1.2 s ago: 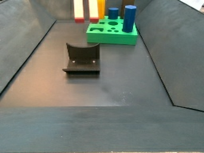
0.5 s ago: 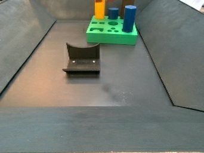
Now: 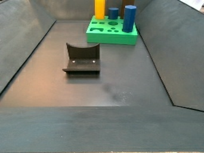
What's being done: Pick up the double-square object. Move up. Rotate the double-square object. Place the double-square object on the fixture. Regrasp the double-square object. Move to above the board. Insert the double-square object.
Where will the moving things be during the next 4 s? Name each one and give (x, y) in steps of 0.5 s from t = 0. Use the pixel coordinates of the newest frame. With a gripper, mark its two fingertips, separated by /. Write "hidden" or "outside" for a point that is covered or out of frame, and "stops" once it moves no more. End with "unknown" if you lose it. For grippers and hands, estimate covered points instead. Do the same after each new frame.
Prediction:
red double-square object: hidden hidden hidden hidden (100, 4) (99, 7) (99, 8) (98, 9) (98, 11)
gripper: outside outside outside outside outside outside outside (93, 0)/(101, 0) (93, 9)/(101, 9)

